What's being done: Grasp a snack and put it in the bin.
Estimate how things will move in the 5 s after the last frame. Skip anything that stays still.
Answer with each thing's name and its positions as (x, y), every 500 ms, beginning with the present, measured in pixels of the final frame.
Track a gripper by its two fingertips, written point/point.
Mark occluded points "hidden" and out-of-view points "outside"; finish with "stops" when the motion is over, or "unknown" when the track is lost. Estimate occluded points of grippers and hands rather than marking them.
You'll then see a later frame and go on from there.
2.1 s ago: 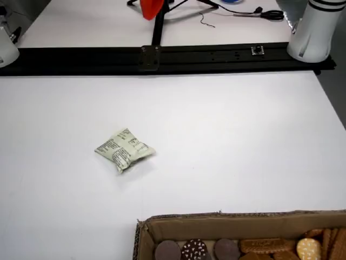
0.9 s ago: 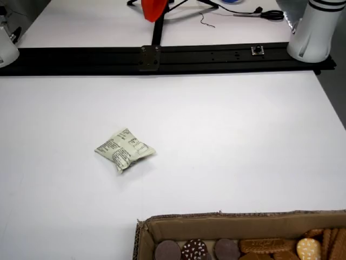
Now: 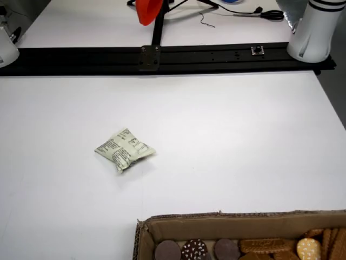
red two-finger gripper: (143, 25)/(146, 24) (135, 56)/(138, 55) (130, 81)/(136, 81) (123, 96)/(139, 94) (121, 107)/(146, 102) (122, 118)/(148, 109) (109, 128)/(137, 120) (104, 137)/(133, 129) (107, 144)/(135, 134) (109, 151)/(137, 139) (110, 156)/(137, 142)

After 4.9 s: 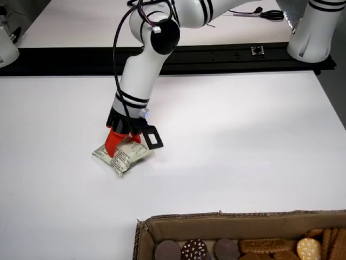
pale green snack packet: (123, 153) (116, 149) (110, 145) (112, 146) (145, 167) (178, 187) (203, 211) (215, 239) (220, 249) stops
red two-finger gripper: (111, 157)/(139, 143) (107, 152)/(131, 139) (102, 147)/(124, 136) (105, 147)/(124, 137) (139, 168)/(154, 156) (172, 188)/(184, 175) (200, 213)/(208, 195) (218, 242)/(222, 216) (228, 250)/(231, 221) (213, 224)/(215, 213) (171, 176)/(174, 175)

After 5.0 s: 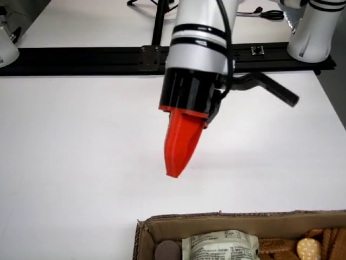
red two-finger gripper: (171, 176)/(174, 175) (129, 123)/(132, 123) (105, 84)/(108, 84) (95, 67)/(98, 67) (103, 65)/(106, 64) (111, 62)/(114, 62) (120, 54)/(123, 54) (122, 33)/(125, 33) (114, 27)/(117, 27) (114, 28)/(117, 28) (116, 30)/(118, 30)

